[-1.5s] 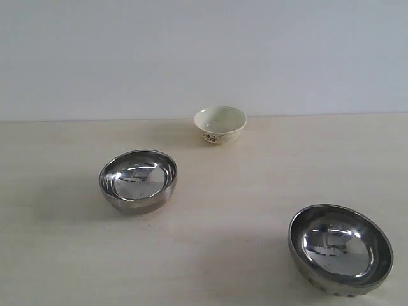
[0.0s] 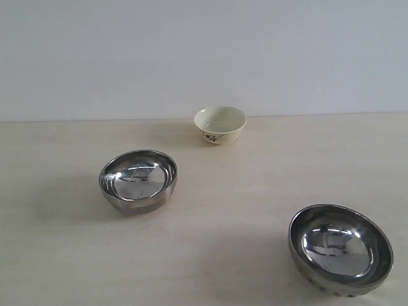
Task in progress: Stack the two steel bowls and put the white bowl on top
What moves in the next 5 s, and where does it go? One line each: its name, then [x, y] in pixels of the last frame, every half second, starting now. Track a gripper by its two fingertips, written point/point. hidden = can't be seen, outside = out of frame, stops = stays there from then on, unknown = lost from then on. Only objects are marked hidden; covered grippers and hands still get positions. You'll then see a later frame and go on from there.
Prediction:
smooth steel bowl: [138, 182] [138, 182] [138, 182] [138, 182] [138, 182] [138, 182] [139, 182] [147, 180] [171, 161] [178, 176] [186, 191]
robot's right gripper: outside outside [361, 92]/[362, 93] [206, 134]/[212, 134] [178, 153]/[200, 153] [159, 155]/[181, 153] [165, 184]/[186, 181] [171, 188]/[172, 188] [210, 164]/[211, 164] [218, 189]/[219, 189] [218, 196]/[219, 196]

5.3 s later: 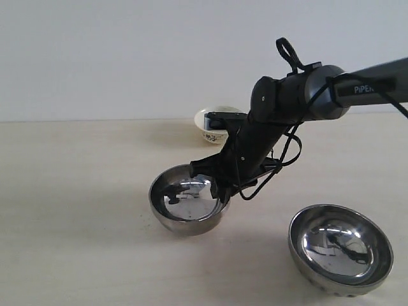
steel bowl with dimpled base: [340, 250] [340, 250] [340, 250] [340, 250] [340, 250] [340, 250] [339, 250] [335, 249] [331, 235] [297, 185] [243, 147]
robot's right gripper: [210, 196]/[226, 195] [221, 177]/[239, 176] [300, 154]/[322, 153] [336, 209]/[359, 207] [368, 210]/[393, 208] [362, 228]/[386, 228] [368, 242]/[393, 242] [372, 261]/[378, 261] [369, 240]/[370, 241] [333, 192]/[334, 192] [272, 145]/[272, 145]

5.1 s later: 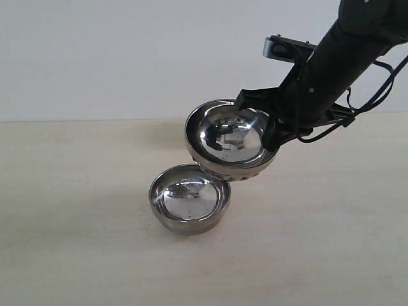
steel bowl with dimpled base: [232, 140] [197, 157] [185, 169] [187, 177] [191, 179] [193, 185] [194, 188] [190, 187] [191, 194] stops
robot's right gripper: [266, 145]/[266, 145] [230, 149]/[230, 149] [216, 171]/[217, 171] [222, 179]/[222, 179] [225, 180]/[225, 180] [228, 187]/[228, 187] [228, 188]/[228, 188] [223, 187]/[224, 187] [221, 191]/[228, 191] [216, 190]/[233, 191] [222, 177]/[238, 177]

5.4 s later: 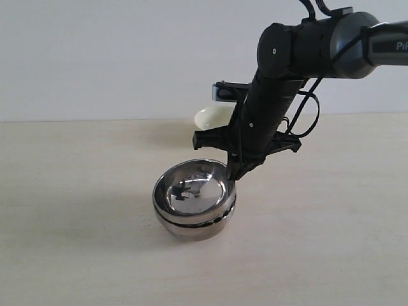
robot's right gripper: [230, 177]/[230, 177] [221, 177]/[236, 177] [229, 179]/[229, 179] [227, 186]/[227, 186] [214, 180]/[235, 179] [228, 155]/[249, 155] [247, 110]/[267, 112] [232, 108]/[249, 109] [229, 122]/[245, 125] [229, 132]/[245, 135] [240, 122]/[240, 122]

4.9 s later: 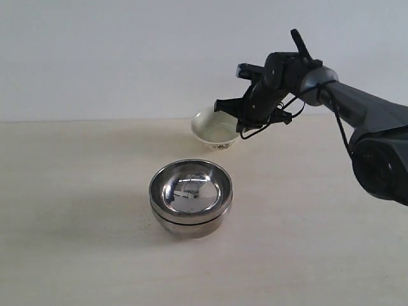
white ceramic bowl: [217, 128] [233, 88] [226, 69] [227, 92] [235, 111] [218, 124] [185, 140] [187, 165] [188, 183] [189, 192] [191, 193]
robot's right gripper: [238, 130]/[239, 130] [257, 88]/[257, 88] [246, 62]/[246, 62] [249, 103]/[249, 103] [266, 113]/[267, 113] [245, 129]/[245, 129] [212, 156]/[212, 156] [212, 166]/[212, 166] [210, 180]/[217, 181] [201, 178]/[224, 181] [205, 153]/[229, 156]

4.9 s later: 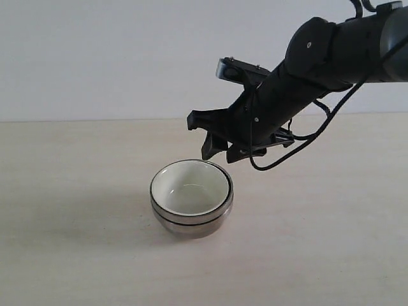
robot's right gripper: [202, 155]/[225, 158] [244, 148]/[244, 148] [322, 175]/[323, 175] [395, 258]/[395, 258] [394, 276]/[394, 276] outside outside outside stops

